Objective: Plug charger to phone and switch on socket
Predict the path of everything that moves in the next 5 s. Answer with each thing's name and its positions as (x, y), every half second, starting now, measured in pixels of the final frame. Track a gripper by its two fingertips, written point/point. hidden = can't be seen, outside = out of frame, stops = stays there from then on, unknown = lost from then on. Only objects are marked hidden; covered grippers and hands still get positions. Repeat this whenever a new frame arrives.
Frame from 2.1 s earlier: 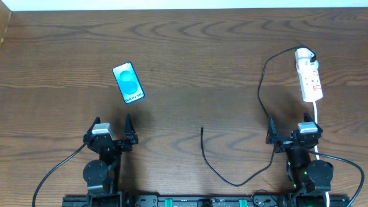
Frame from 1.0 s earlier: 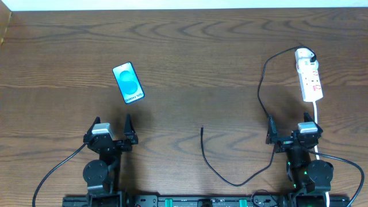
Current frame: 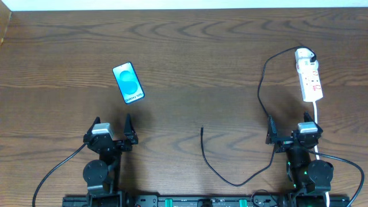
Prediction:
robot's left gripper: (101, 118)/(128, 115) (101, 118)/(128, 115) (100, 118)/(128, 115) (103, 118)/(131, 116) (98, 108)/(127, 106) (97, 91)/(125, 87) (102, 87)/(129, 86) (103, 88)/(132, 86) (98, 77)/(126, 68) (104, 82)/(129, 73) (104, 82)/(129, 71)

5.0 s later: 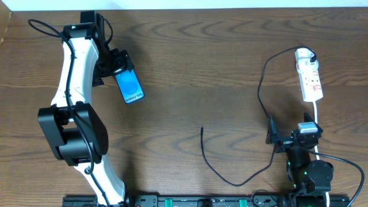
robot's left gripper: (104, 82)/(129, 71) (106, 82)/(130, 70) (110, 82)/(134, 72) (113, 86)/(136, 76) (114, 85)/(136, 76) (114, 85)/(137, 75) (115, 87)/(137, 77) stops

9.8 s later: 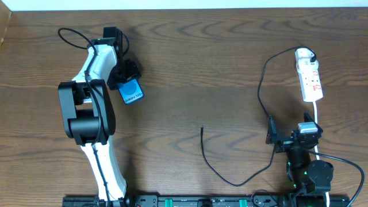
blue-screen smartphone: (128, 84) (128, 83) (130, 77) (154, 68) (165, 62) (170, 59) stops
robot's left gripper: (119, 87)/(135, 79) (119, 86)/(136, 78) (121, 79)/(137, 70) (150, 73)/(161, 60) (165, 69)/(170, 50) (169, 66)/(171, 45) stops

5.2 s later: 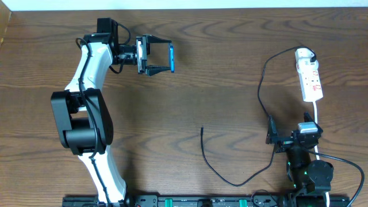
blue-screen smartphone: (171, 58) (171, 58) (171, 58) (168, 63) (166, 68) (164, 71) (164, 71) (164, 71) (164, 71) (172, 74) (184, 78)
robot's left gripper: (171, 65)/(170, 43) (171, 65)/(170, 43) (170, 66)/(170, 44) (163, 73)/(168, 54) (163, 79)/(172, 61) (162, 79)/(171, 62) (162, 79)/(171, 62) (162, 79)/(171, 62) (162, 79)/(171, 62) (166, 81)/(176, 64) (179, 84)/(191, 68)
robot's right gripper: (270, 117)/(302, 112) (270, 117)/(302, 112) (270, 117)/(302, 112) (270, 117)/(302, 112) (270, 116)/(302, 112) (271, 113)/(305, 107) (275, 109)/(305, 106) (256, 81)/(280, 78) (238, 70)/(250, 77) (208, 80)/(222, 86) (204, 84)/(217, 89)

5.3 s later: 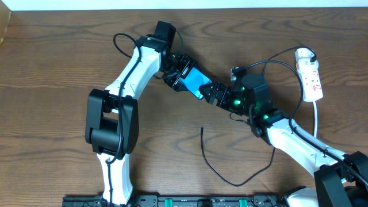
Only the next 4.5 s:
blue-screen smartphone: (192, 80) (196, 82) (201, 85) (205, 87) (206, 87) (206, 87) (210, 88) (216, 89) (215, 82) (208, 69)
robot's left gripper: (188, 87)/(199, 71) (191, 89)/(203, 73) (199, 93)/(212, 78) (202, 94)/(215, 78) (203, 94)/(215, 79) (203, 94)/(216, 79) (204, 93)/(215, 79) (200, 93)/(215, 73) (187, 73)/(204, 52) (186, 72)/(201, 48)
robot's right gripper: (200, 88)/(214, 94) (203, 86)/(219, 94) (206, 87)/(221, 94) (206, 88)/(219, 95) (209, 90)/(216, 93) (211, 91)/(214, 93) (213, 93)/(213, 93) (214, 93)/(214, 93) (221, 84)/(221, 84) (212, 71)/(212, 71)

